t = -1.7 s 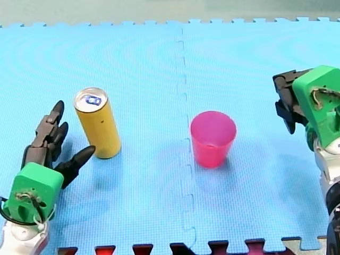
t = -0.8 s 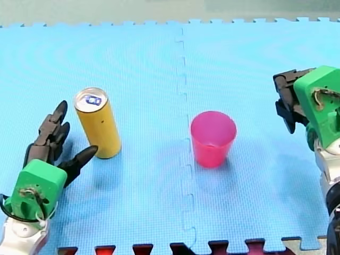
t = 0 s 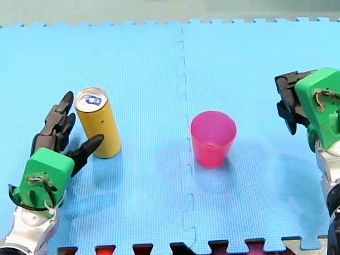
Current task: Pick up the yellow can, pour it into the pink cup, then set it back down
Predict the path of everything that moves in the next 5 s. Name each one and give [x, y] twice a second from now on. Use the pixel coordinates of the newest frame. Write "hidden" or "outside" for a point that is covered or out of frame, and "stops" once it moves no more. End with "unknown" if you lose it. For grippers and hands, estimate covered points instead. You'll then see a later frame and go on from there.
yellow can: [98, 124] [102, 123] [106, 122] [111, 121] [105, 121] [101, 121] [99, 120] [106, 100] [110, 101] [114, 97] [123, 95]
robot's left hand: [87, 122] [96, 117] [109, 113] [117, 109] [110, 104] [110, 104] [108, 103] [115, 85] [117, 88] [122, 84] [132, 80]

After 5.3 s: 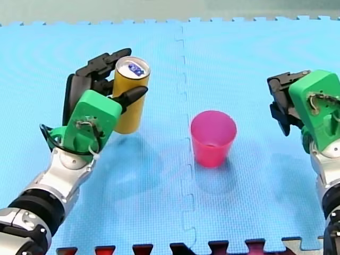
yellow can: [130, 95] [134, 96] [140, 90] [145, 85] [150, 81] [159, 86] [174, 96] [170, 96] [162, 94] [154, 92] [155, 96]
robot's left hand: [140, 83] [144, 84] [150, 78] [156, 67] [161, 68] [170, 75] [184, 84] [181, 93] [170, 97] [166, 100] [168, 101]
robot's right hand: [270, 118] [269, 118] [268, 117] [267, 116] [266, 115] [265, 114] [266, 110] [267, 112] [266, 113] [267, 115] [268, 115]

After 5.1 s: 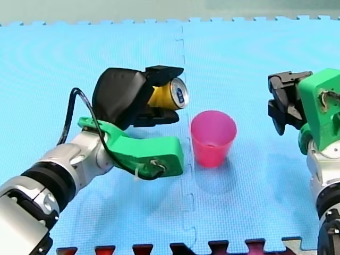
yellow can: [155, 96] [156, 89] [166, 83] [177, 79] [186, 82] [189, 84] [204, 80] [184, 74] [168, 58] [157, 61] [135, 70]
robot's left hand: [168, 103] [168, 98] [177, 92] [193, 85] [197, 90] [191, 89] [186, 84] [184, 96] [166, 76] [152, 71] [137, 88]
robot's right hand: [269, 115] [269, 112] [268, 108] [262, 103] [249, 97] [247, 95] [239, 90] [245, 97] [268, 112] [271, 112] [271, 114]

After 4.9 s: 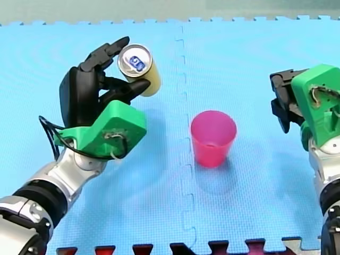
yellow can: [140, 70] [118, 72] [108, 89] [110, 91] [106, 87] [104, 63] [109, 68] [107, 74] [102, 74] [96, 78] [99, 84]
robot's left hand: [140, 85] [117, 85] [108, 100] [108, 102] [104, 101] [102, 73] [106, 78] [104, 85] [100, 84] [95, 87] [97, 97]
robot's right hand: [271, 114] [273, 117] [272, 119] [271, 119] [271, 120] [270, 120] [270, 120] [269, 122] [267, 123] stops

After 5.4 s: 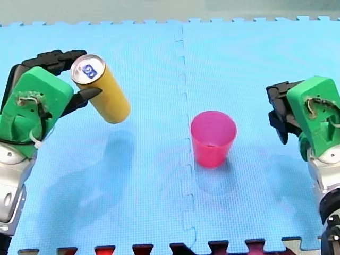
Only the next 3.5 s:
yellow can: [101, 89] [94, 97] [89, 110] [91, 112] [95, 106] [99, 91] [103, 76] [104, 73]
robot's left hand: [98, 95] [95, 104] [91, 119] [92, 119] [95, 112] [74, 69] [77, 76] unknown

